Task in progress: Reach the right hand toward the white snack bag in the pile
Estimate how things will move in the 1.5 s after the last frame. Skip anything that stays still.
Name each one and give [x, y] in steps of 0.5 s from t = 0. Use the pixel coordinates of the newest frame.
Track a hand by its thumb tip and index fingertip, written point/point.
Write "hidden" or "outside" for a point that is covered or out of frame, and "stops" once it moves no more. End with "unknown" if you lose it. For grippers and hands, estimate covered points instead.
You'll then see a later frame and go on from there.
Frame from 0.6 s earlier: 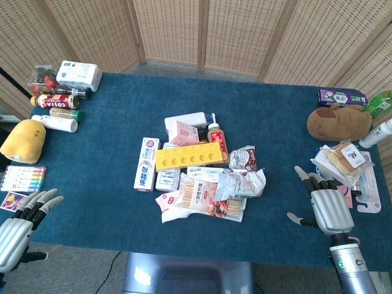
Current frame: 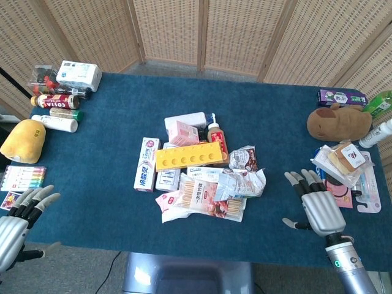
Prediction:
white snack bag: [240, 184] [240, 184] [240, 183] [244, 176]
left hand: [60, 243]/[60, 195] [57, 243]/[56, 195] [48, 245]/[45, 196] [45, 247]/[41, 198]
right hand: [283, 219]/[285, 174] [263, 215]/[260, 172] [251, 205]/[246, 169] [257, 195]/[255, 176]

